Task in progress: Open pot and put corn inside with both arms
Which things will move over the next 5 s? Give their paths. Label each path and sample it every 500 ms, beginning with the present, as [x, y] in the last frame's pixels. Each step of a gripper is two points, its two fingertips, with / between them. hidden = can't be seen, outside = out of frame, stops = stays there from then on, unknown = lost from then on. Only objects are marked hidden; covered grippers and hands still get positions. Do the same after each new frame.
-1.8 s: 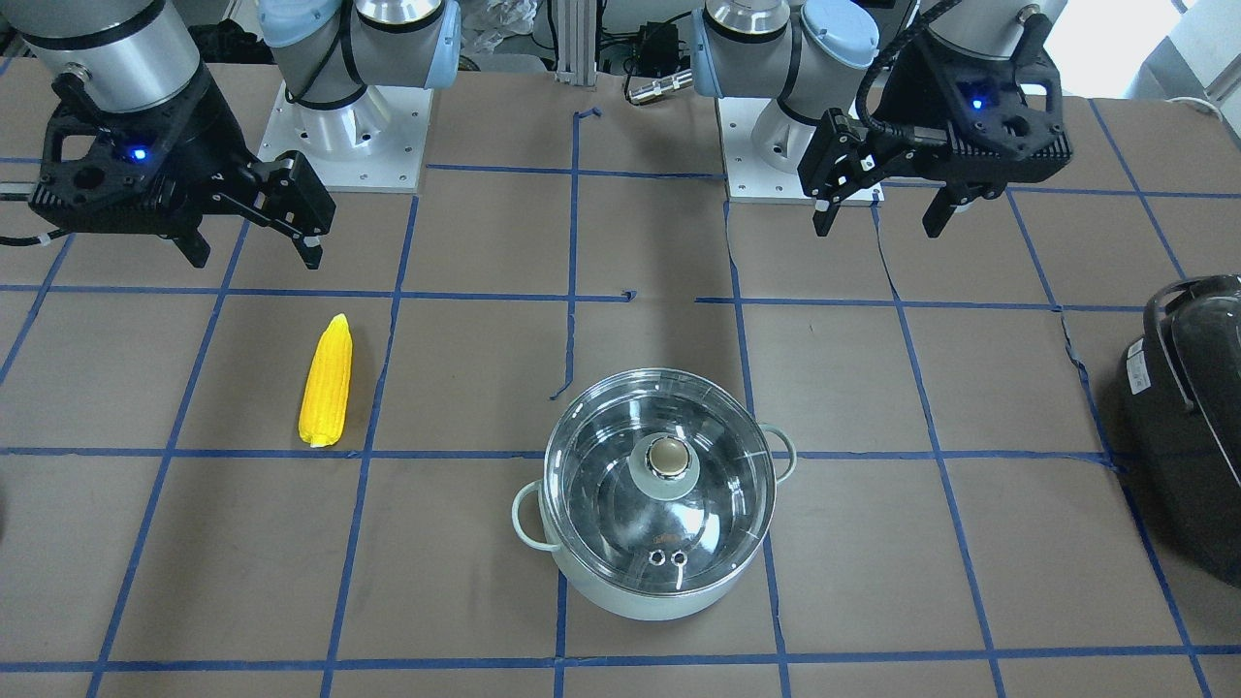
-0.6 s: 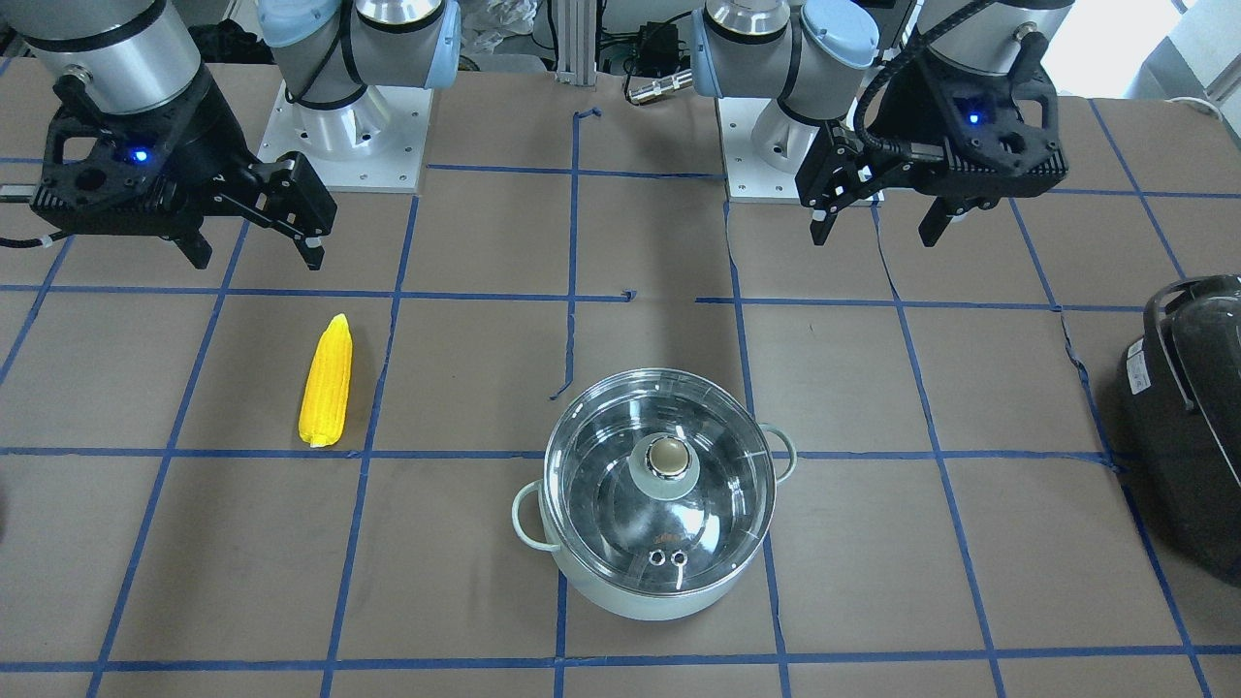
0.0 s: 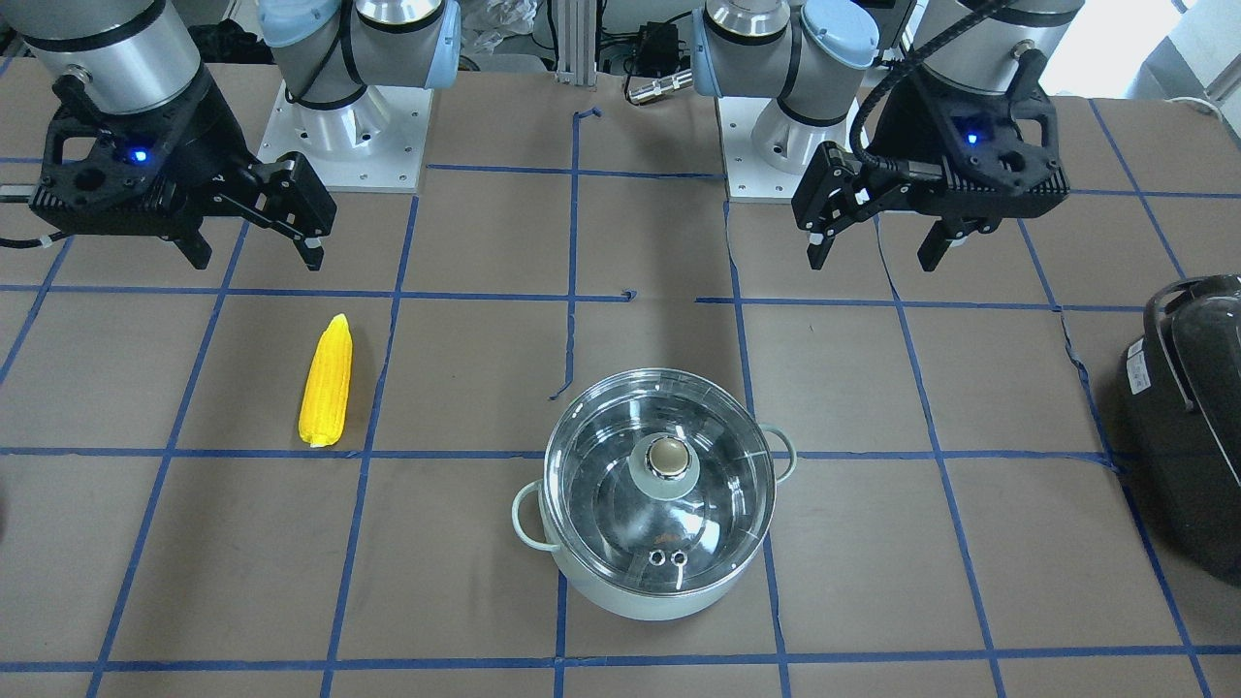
glass pot lid: [659, 479] [659, 479] [659, 479] [659, 479] [659, 479] [659, 479] [662, 478] [693, 471] [725, 463] [788, 462] [877, 467]
robot's left gripper: [911, 271]/[809, 269] [844, 328]/[743, 330] [772, 405]/[677, 410] [745, 467]/[654, 471] [728, 475]/[643, 480] [714, 467]/[631, 471] [698, 463]/[636, 466] [690, 459]/[645, 462] [721, 440]/[672, 441] [901, 442]/[850, 438] [999, 448]/[955, 445]

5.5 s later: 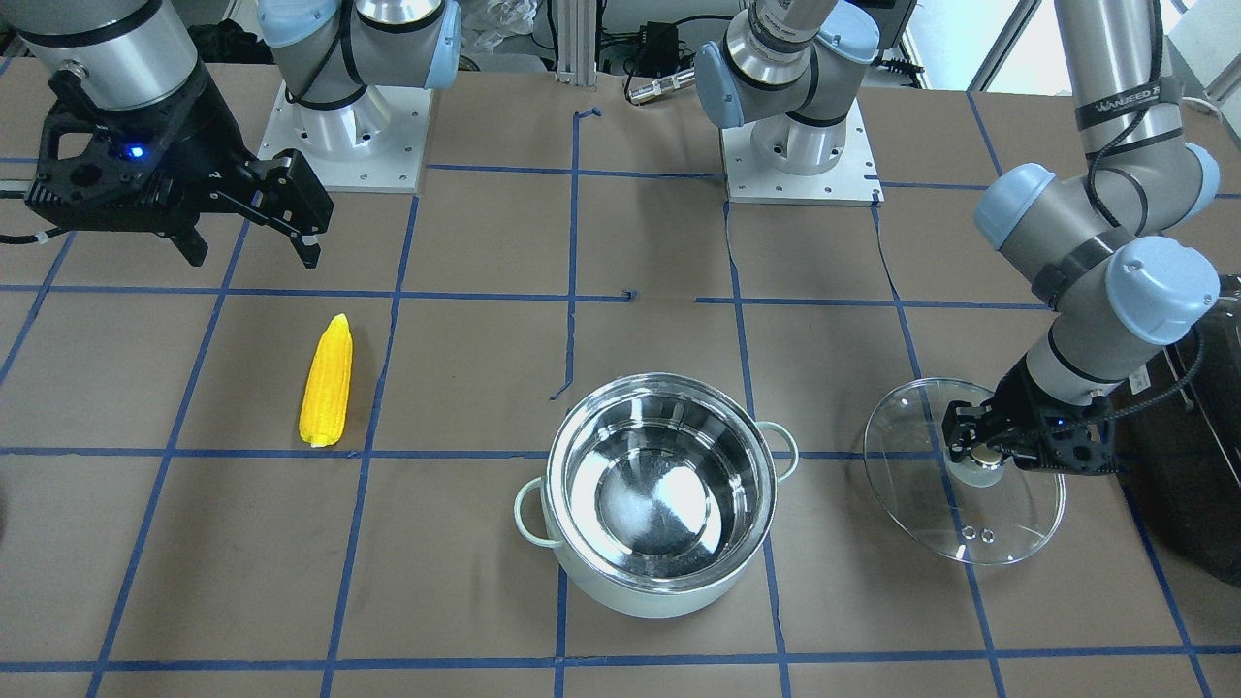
yellow corn cob: [326, 382] [326, 382] [326, 382] [326, 382] [326, 382] [326, 382] [326, 382] [326, 382] [326, 382] [337, 391] [357, 408]
robot's left gripper: [991, 460]/[952, 458] [972, 457]/[937, 454] [975, 456]/[938, 452] [986, 453]/[940, 449] [999, 429]/[937, 422] [955, 345]/[882, 343] [864, 264]/[777, 258] [822, 253]/[737, 245] [867, 245]/[771, 243] [872, 250]/[772, 246] [898, 254]/[795, 251]
robot's right gripper: [310, 259]/[206, 257] [310, 259]/[205, 257] [310, 259]/[206, 257] [310, 259]/[206, 257] [318, 266]/[217, 264] [341, 303]/[249, 301] [342, 321]/[259, 324] [334, 351]/[260, 351] [358, 376]/[289, 378] [350, 384]/[315, 385] [339, 401]/[311, 402]

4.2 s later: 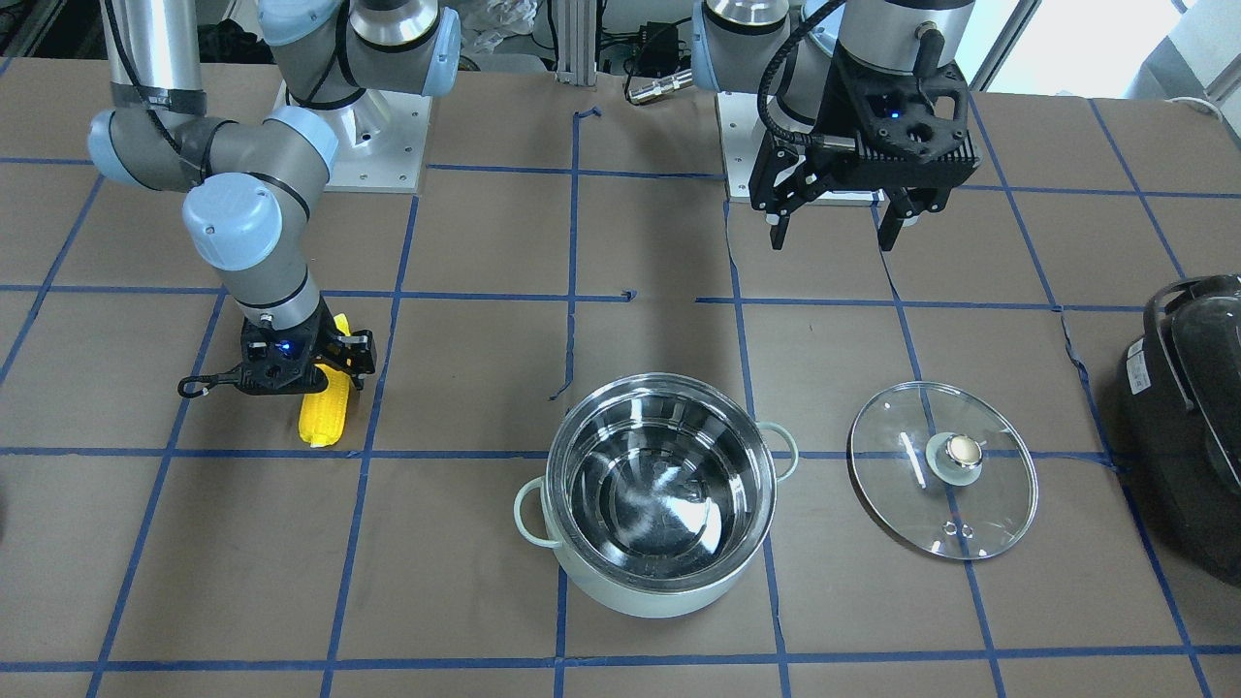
yellow corn cob: [326, 382] [346, 399] [366, 416] [475, 433] [625, 449] [655, 464] [682, 478] [678, 486] [673, 495] stops
robot's left gripper: [876, 245]/[778, 244] [883, 252]/[781, 248] [895, 251]/[794, 248] stops
robot's right gripper: [362, 380]/[300, 382] [341, 387]/[314, 388] [361, 414]/[331, 415] [509, 436]/[477, 437] [660, 434]/[630, 435] [692, 449]/[664, 451] [697, 465]/[667, 468] [704, 443]/[624, 450] [578, 310]/[485, 314] [401, 224]/[303, 218] [361, 237]/[261, 228]

